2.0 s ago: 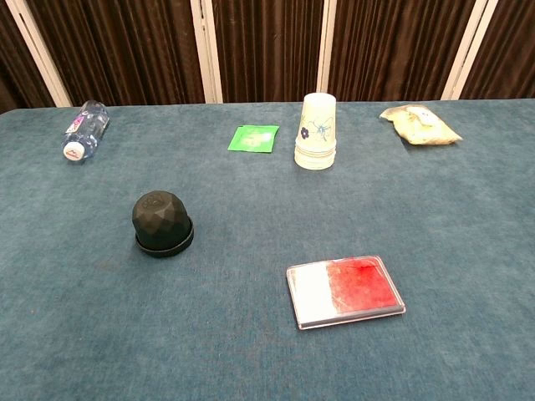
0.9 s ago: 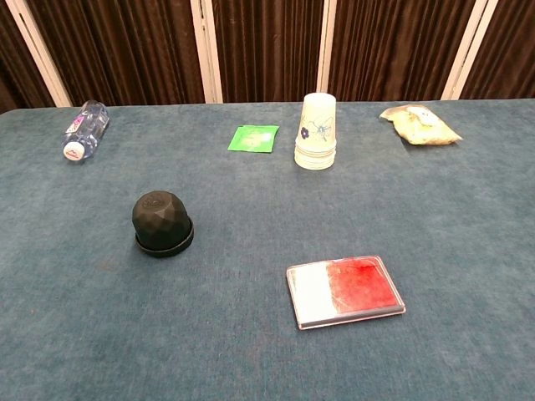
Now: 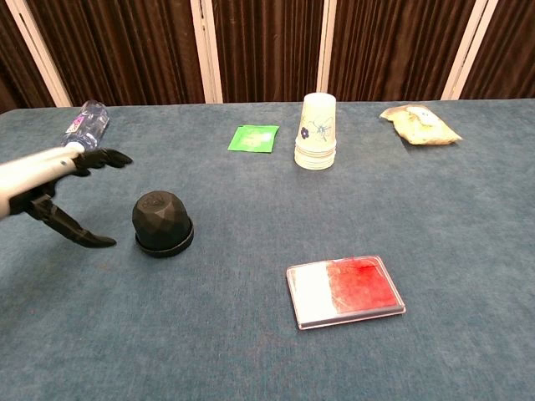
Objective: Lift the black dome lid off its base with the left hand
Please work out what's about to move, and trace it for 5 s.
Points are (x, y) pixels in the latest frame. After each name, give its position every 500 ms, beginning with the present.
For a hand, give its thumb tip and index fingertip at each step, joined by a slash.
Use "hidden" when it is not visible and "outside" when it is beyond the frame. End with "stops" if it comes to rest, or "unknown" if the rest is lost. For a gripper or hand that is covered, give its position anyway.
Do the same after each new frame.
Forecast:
black dome lid: (161, 220) (161, 220) (162, 220) (162, 221) (161, 221) (166, 216) (170, 175) (160, 147) (146, 152) (141, 170) (107, 132)
round black base: (165, 234) (165, 234) (165, 234) (165, 234) (165, 235) (171, 231) (175, 187) (165, 154) (152, 161) (151, 185) (115, 138)
left robot hand: (113, 242)/(130, 161) (141, 260)/(157, 181) (164, 264)/(176, 186) (166, 262)/(176, 186) (162, 262)/(174, 192) (168, 256)/(176, 195) (168, 220)/(183, 148) (145, 187)/(187, 115) (132, 194)/(169, 120) (130, 216)/(152, 137) (88, 166)/(130, 102)

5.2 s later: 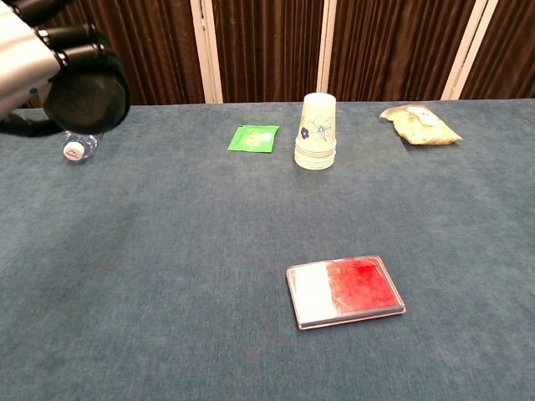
black dome lid: (86, 101) (114, 101) (87, 87) (79, 95) (77, 134) (90, 171) (124, 198) (135, 210) (135, 216) (131, 224) (129, 229)
round black base: (92, 101) (134, 124) (102, 102) (89, 103) (86, 145) (99, 187) (130, 212) (140, 223) (139, 230) (135, 238) (134, 242)
left robot hand: (60, 127)/(120, 74) (117, 160)/(116, 60) (82, 137)/(107, 56) (70, 139)/(113, 69) (71, 178)/(105, 107) (86, 214)/(110, 145) (119, 237)/(139, 174) (128, 248)/(151, 186) (126, 255)/(151, 193) (122, 261)/(150, 202) (120, 260)/(153, 205)

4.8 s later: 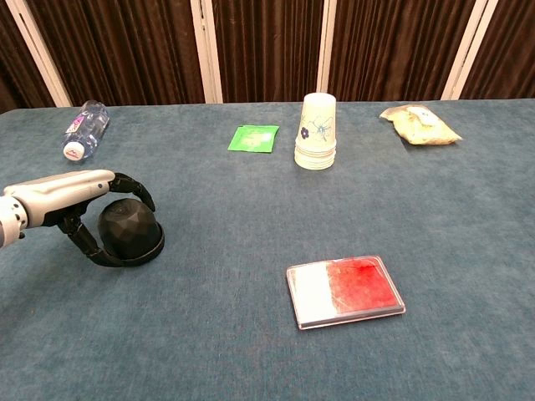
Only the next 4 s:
black dome lid: (129, 229) (129, 229) (129, 229) (126, 226) (158, 202) (185, 207) (240, 215) (268, 237) (273, 241)
round black base: (134, 242) (134, 242) (134, 242) (133, 241) (169, 231) (173, 236) stops
small white die: hidden hidden hidden hidden (178, 238) hidden (187, 222) hidden (187, 222)
small white die: hidden hidden hidden hidden (175, 247) hidden (167, 221) hidden (167, 221)
left robot hand: (121, 263)/(153, 209) (119, 256)/(154, 199) (121, 254)/(152, 203) (123, 245)/(146, 201) (155, 221)/(175, 174) (183, 225)/(202, 177) (241, 231)/(252, 182) (268, 256)/(283, 206) (264, 247)/(288, 144)

